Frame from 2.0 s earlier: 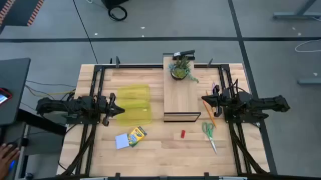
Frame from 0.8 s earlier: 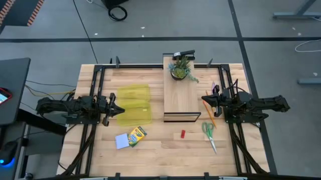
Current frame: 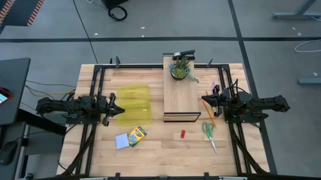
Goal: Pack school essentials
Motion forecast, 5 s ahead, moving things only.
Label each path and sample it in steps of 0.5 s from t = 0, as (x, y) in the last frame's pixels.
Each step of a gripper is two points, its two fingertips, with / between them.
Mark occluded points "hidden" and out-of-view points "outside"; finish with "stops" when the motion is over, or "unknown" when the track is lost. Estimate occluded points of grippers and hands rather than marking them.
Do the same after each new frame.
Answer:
robot's right gripper: (202, 97)/(202, 97) (204, 92)/(204, 92) (204, 91)/(204, 91) (213, 95)/(213, 95) (211, 98)/(214, 97) (210, 104)/(213, 103) (210, 106)/(213, 104) (211, 106)/(213, 105) (211, 106)/(212, 106) (211, 105)/(211, 105) (214, 103)/(215, 103)

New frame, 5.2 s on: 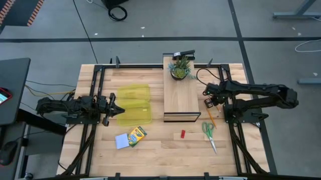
yellow pencil: (213, 99) (213, 99) (212, 105) (211, 112) (213, 122) (214, 132) (213, 140) (204, 145) (188, 146) (172, 146) (162, 142)
robot's right gripper: (214, 103)/(216, 102) (213, 105)/(216, 104) (212, 107)/(213, 107) (212, 117)/(213, 116) (215, 127)/(216, 126) (218, 136)/(218, 136) (218, 144)/(218, 144) (207, 151)/(208, 151) (196, 159)/(197, 159) (176, 154)/(177, 153) (164, 147)/(165, 146)

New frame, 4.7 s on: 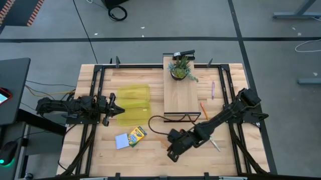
yellow pencil: (167, 145) (159, 139) (150, 125) (148, 115) (145, 108) (143, 104) (140, 100) (139, 99) (139, 99) (137, 100) (136, 100)
robot's left gripper: (125, 111)/(125, 112) (124, 110)/(124, 111) (125, 105)/(124, 110) (129, 103)/(127, 110) (132, 102)/(130, 109) (135, 98)/(134, 105) (136, 94)/(136, 101) (142, 96)/(142, 100) (142, 98)/(142, 99) stops
robot's right gripper: (169, 149)/(169, 149) (160, 141)/(160, 141) (150, 125)/(151, 124) (148, 115)/(148, 115) (146, 111)/(147, 110) (144, 103)/(144, 103) (143, 102)/(143, 101) (143, 102)/(143, 101) (143, 102)/(143, 101) (145, 102)/(146, 98) (153, 100)/(155, 93)

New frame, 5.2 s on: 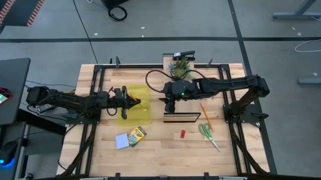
yellow pencil: (135, 100) (137, 102) (134, 103) (135, 107) (133, 112) (133, 114) stops
robot's left gripper: (141, 101)/(141, 101) (141, 102)/(141, 102) (138, 102)/(138, 103) (138, 108)/(138, 109) (134, 112)/(134, 113) (133, 114)/(133, 116) (132, 114)/(133, 118) (131, 117)/(131, 123) (129, 121)/(129, 127) (127, 125)/(128, 131) (129, 126)/(130, 132)
robot's right gripper: (159, 99)/(161, 92) (177, 97)/(179, 90) (186, 93)/(187, 87) (186, 93)/(188, 86) (186, 93)/(188, 86) (186, 93)/(188, 86) (186, 93)/(188, 86) (186, 93)/(188, 86) (187, 94)/(189, 88) (201, 92)/(204, 87) (205, 101)/(209, 97)

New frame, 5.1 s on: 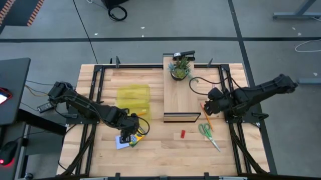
orange pencil with eraser cap: (207, 116) (207, 116) (207, 116) (207, 116) (207, 116) (208, 116) (209, 117) (209, 117) (209, 116) (208, 111) (207, 103)
robot's right gripper: (206, 102)/(209, 98) (206, 107)/(209, 104) (205, 112)/(209, 109) (206, 116)/(210, 113) (205, 117)/(209, 114) (208, 118)/(210, 116) (210, 118)/(211, 118) (211, 118)/(212, 117) (210, 117)/(211, 116) (209, 114)/(210, 114) (210, 106)/(211, 105)

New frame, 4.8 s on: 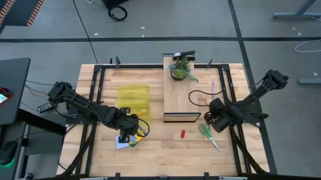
orange pencil with eraser cap: (208, 107) (206, 99) (200, 95) (195, 98) (189, 100) (184, 102) (180, 104) (180, 104) (178, 104) (164, 98) (149, 94)
robot's left gripper: (130, 124)/(130, 130) (138, 118)/(138, 124) (152, 109)/(152, 115) (168, 106)/(168, 113) (174, 98)/(174, 105) (174, 98)/(174, 105) (174, 97)/(174, 105) (174, 101)/(174, 102) (172, 101)/(172, 102) (162, 95)/(162, 96) (148, 91)/(148, 92)
robot's right gripper: (210, 110)/(211, 109) (206, 102)/(207, 101) (201, 97)/(201, 96) (194, 99)/(195, 98) (186, 103)/(186, 102) (180, 104)/(180, 103) (178, 105)/(178, 103) (178, 105)/(178, 103) (180, 104)/(181, 98) (187, 101)/(188, 93) (191, 97)/(193, 90)

